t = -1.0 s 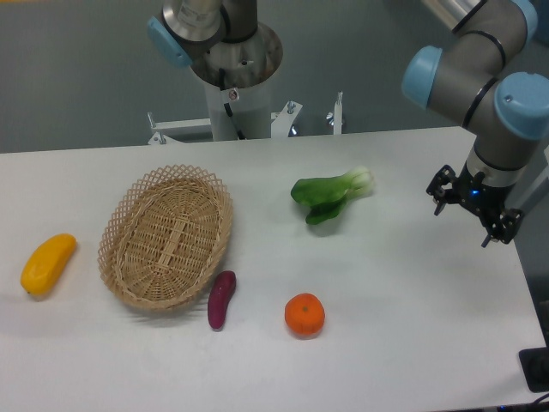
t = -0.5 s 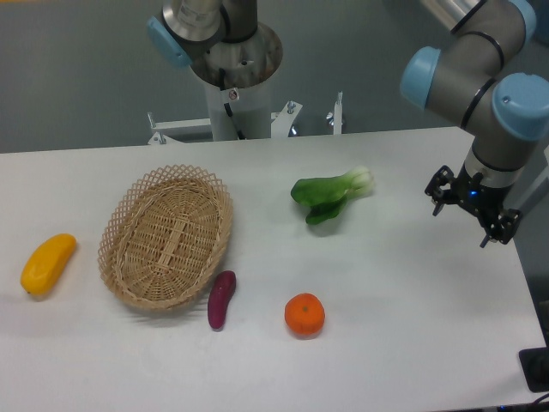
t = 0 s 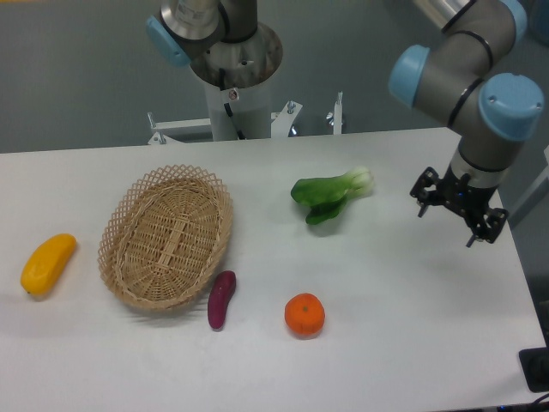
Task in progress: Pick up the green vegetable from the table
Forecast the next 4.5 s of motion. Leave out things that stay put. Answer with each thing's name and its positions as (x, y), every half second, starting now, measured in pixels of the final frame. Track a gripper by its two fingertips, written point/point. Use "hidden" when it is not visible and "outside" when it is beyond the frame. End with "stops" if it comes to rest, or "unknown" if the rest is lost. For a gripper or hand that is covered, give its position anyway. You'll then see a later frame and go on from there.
green bok choy: (331, 193) (331, 193) (331, 193) (331, 193) (331, 193) (331, 194) (340, 196) (366, 202) (406, 213) (436, 222)
gripper: (471, 242)/(427, 215) (430, 232)/(390, 204) (378, 222)/(349, 189) (354, 209)/(328, 176) (342, 210)/(317, 177) (343, 212)/(318, 180) (333, 204)/(327, 196) (356, 210)/(350, 203) (404, 225)/(395, 219) (443, 233)/(433, 227)

